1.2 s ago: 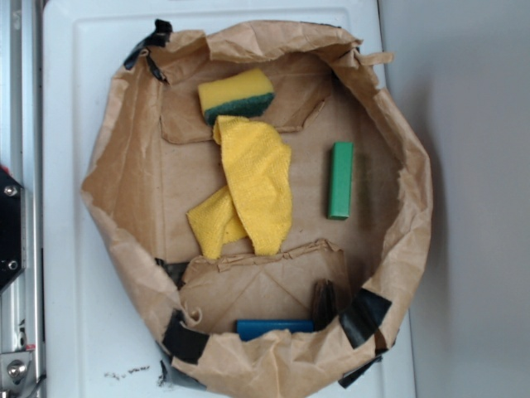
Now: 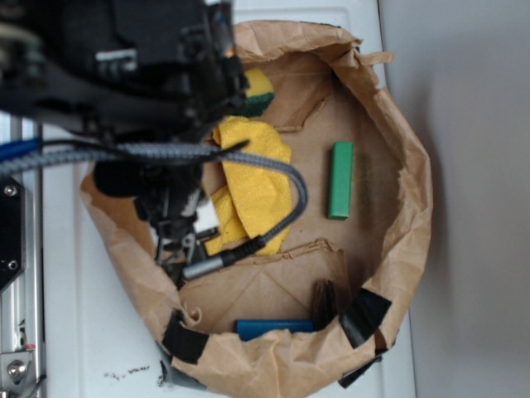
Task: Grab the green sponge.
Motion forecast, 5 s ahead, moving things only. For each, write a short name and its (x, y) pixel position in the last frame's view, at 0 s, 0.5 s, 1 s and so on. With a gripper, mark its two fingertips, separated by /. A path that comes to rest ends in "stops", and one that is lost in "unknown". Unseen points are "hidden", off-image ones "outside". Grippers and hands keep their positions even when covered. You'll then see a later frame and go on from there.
yellow and green sponge: (236, 96) (236, 96) (236, 96) hidden hidden (236, 96) (236, 96) (236, 96) (237, 96) (237, 97) (222, 97)
yellow cloth: (246, 189) (246, 189) (246, 189) (246, 189) (246, 189) (246, 189) (246, 189) (246, 189) (248, 189) (257, 187) (260, 187)
black robot gripper: (190, 172)/(190, 109) (196, 168)/(195, 105) (211, 153)/(208, 94) (237, 141)/(235, 84) (240, 137)/(243, 82) (241, 130)/(253, 77) (242, 120)/(254, 69) (242, 116)/(252, 66) (244, 118)/(253, 68) (255, 124)/(260, 75) (248, 121)/(249, 75)

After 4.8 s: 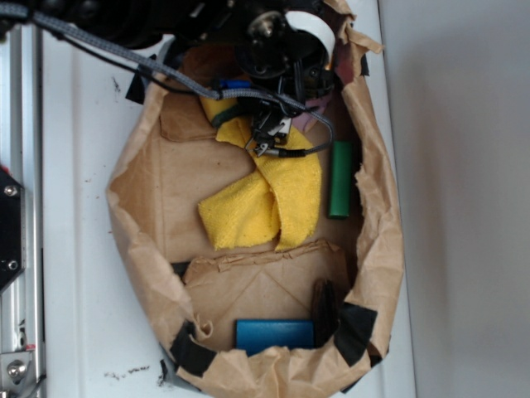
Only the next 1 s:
yellow and green sponge: (237, 99) (203, 90) (180, 68)
yellow cloth: (265, 186) (253, 185) (237, 172)
black robot gripper: (263, 124)/(265, 78) (230, 115)/(228, 67) (207, 95)/(206, 44)

